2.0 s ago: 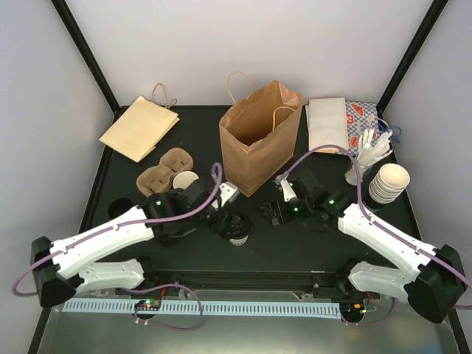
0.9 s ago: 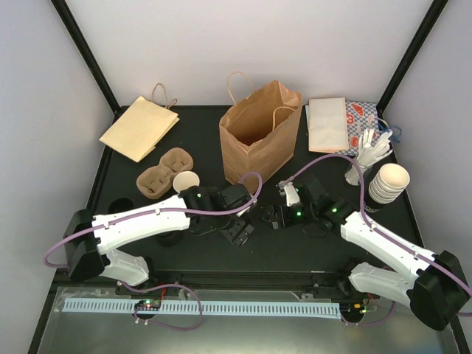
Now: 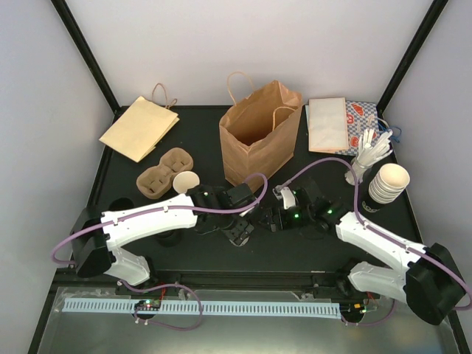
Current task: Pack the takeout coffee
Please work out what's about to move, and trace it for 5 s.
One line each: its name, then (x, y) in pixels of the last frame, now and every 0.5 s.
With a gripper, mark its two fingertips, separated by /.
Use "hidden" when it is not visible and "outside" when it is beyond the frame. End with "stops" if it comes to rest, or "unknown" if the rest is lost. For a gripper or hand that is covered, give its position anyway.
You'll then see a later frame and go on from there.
robot's right gripper: (257, 222)/(271, 221) (254, 223)/(266, 223) (254, 225)/(264, 225) (251, 226)/(260, 225) (251, 225)/(259, 224) (252, 217)/(263, 216) (251, 214)/(261, 213) (249, 216)/(258, 216) (248, 217)/(256, 217) (248, 218)/(254, 218) (255, 213)/(264, 212)

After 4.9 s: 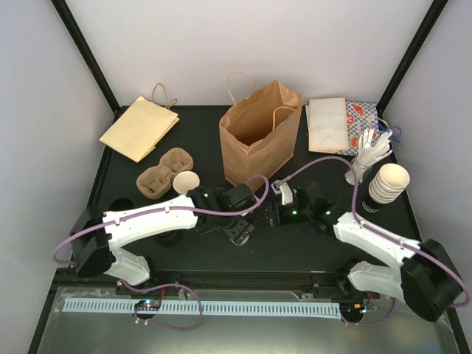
white coffee cup with black lid: (239, 229) (239, 229) (239, 229) (239, 229) (239, 229) (239, 229) (239, 229) (239, 229) (243, 226) (247, 222) (251, 218)
robot's left gripper: (229, 216)/(247, 234) (226, 215)/(249, 233) (225, 211)/(249, 228) (201, 211)/(221, 217) (210, 222)/(221, 223) (217, 225)/(225, 225) (219, 226)/(226, 226) (220, 225)/(227, 225) (208, 210)/(223, 211) (194, 196)/(213, 199) (185, 178)/(210, 182)
robot's right gripper: (254, 215)/(263, 215) (259, 220)/(268, 219) (259, 222)/(272, 218) (244, 224)/(261, 210) (233, 232)/(248, 212) (232, 234)/(246, 214) (233, 234)/(246, 215) (234, 233)/(246, 215) (235, 229)/(248, 212) (239, 223)/(253, 206) (247, 220)/(262, 205)

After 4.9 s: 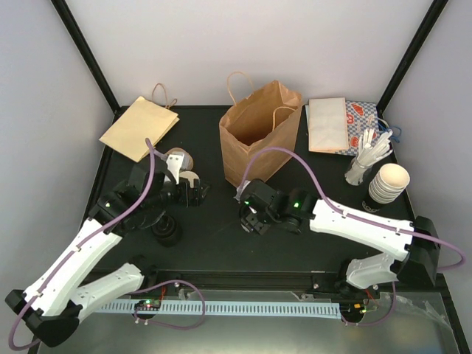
brown paper bag with handles: (260, 139) (260, 139) (260, 139) (260, 139) (260, 139) (259, 139) (243, 139) (241, 155) (242, 167) (243, 178) (243, 183)
white coffee cup with black lid: (250, 218) (259, 216) (269, 215) (276, 209) (282, 201) (288, 193) (294, 192) (310, 188) (322, 176) (310, 172) (294, 175)
dark coffee cup with black lid: hidden hidden hidden hidden hidden hidden (212, 157) (211, 171) (210, 175) (211, 179) (212, 182)
pulp cup carrier: hidden hidden hidden hidden hidden hidden (228, 153) (229, 167) (229, 168) (230, 171) (230, 173)
robot's left gripper: (187, 181)/(211, 185) (177, 155)/(206, 158) (190, 125)/(219, 131) (210, 106)/(234, 113) (229, 103)/(241, 108) (236, 108)/(237, 108) (223, 107)/(223, 107) (219, 126)/(219, 127) (220, 140)/(220, 140) (223, 151)/(223, 151) (224, 157)/(224, 158)
robot's right gripper: (245, 221)/(260, 205) (260, 216)/(276, 203) (267, 214)/(285, 202) (272, 213)/(290, 202) (277, 209)/(296, 198) (285, 194)/(306, 184) (291, 195)/(313, 184) (305, 191)/(328, 183) (317, 182)/(342, 175) (308, 177)/(332, 167) (293, 189)/(312, 173)

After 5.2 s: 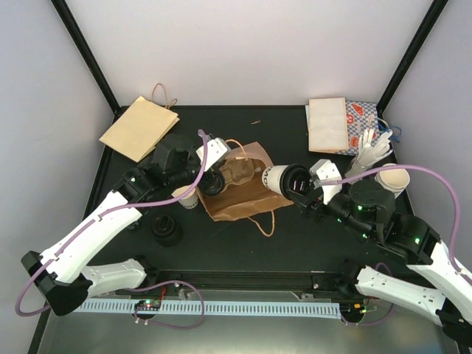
brown paper bag with handles: (243, 182) (240, 184) (243, 187) (246, 187) (249, 189) (252, 191) (254, 194) (257, 195) (258, 198) (259, 203) (260, 208)
white coffee cup with black lid: (286, 181) (274, 189) (271, 192) (265, 197) (261, 198) (262, 198) (261, 198) (263, 199) (266, 201) stops
dark coffee cup with black lid: (212, 182) (212, 184) (213, 184) (215, 184) (218, 185) (220, 187) (223, 188) (225, 190) (227, 192) (229, 196) (232, 199)
pulp cup carrier: (229, 174) (229, 175) (230, 176) (232, 176) (235, 177) (238, 179) (240, 181) (243, 184) (245, 186) (247, 189) (248, 193)
robot's left gripper: (224, 161)/(224, 161) (224, 162)/(224, 162) (230, 163)/(230, 163) (231, 163)/(231, 163) (234, 165)/(234, 165) (237, 167)/(237, 168) (240, 170)/(240, 170) (242, 173)/(242, 173) (244, 178)/(244, 179) (247, 182)/(247, 182) (250, 187)/(250, 187)
robot's right gripper: (288, 191)/(306, 174) (279, 200)/(294, 179) (280, 206)/(293, 183) (270, 210)/(281, 186) (263, 212)/(273, 188) (264, 215)/(271, 191) (261, 216)/(265, 193) (265, 216)/(267, 194) (268, 218)/(269, 197) stops

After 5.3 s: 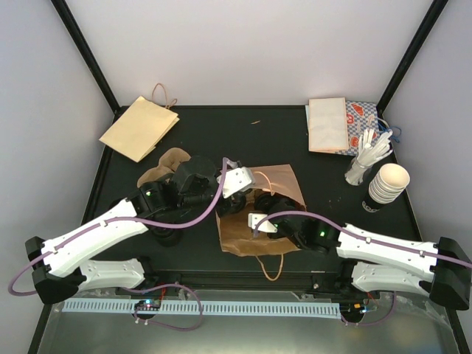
robot's left gripper: (250, 189)/(250, 190) (251, 194)/(251, 194) (250, 192)/(252, 197) (241, 174)/(255, 200) (192, 122)/(221, 134) (213, 135)/(226, 135) (237, 145)/(237, 145) (242, 152)/(242, 152) (246, 160)/(246, 160) (248, 166)/(248, 166) (250, 172)/(250, 172)

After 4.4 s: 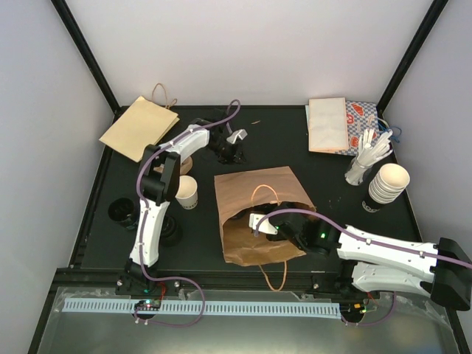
robot's left gripper: (248, 164)/(248, 164) (250, 170)/(250, 170) (252, 178)/(252, 178) (256, 180)/(256, 180) (257, 182)/(257, 182) (258, 182)/(258, 182) (259, 181)/(260, 181) stops
robot's right gripper: (266, 221)/(269, 201) (267, 223)/(269, 203) (267, 223)/(269, 203) (265, 216)/(268, 196) (263, 216)/(266, 197) (263, 214)/(269, 196) (261, 211)/(272, 194) (261, 208)/(274, 192) (264, 210)/(276, 194) (266, 213)/(274, 195) (264, 212)/(270, 193)

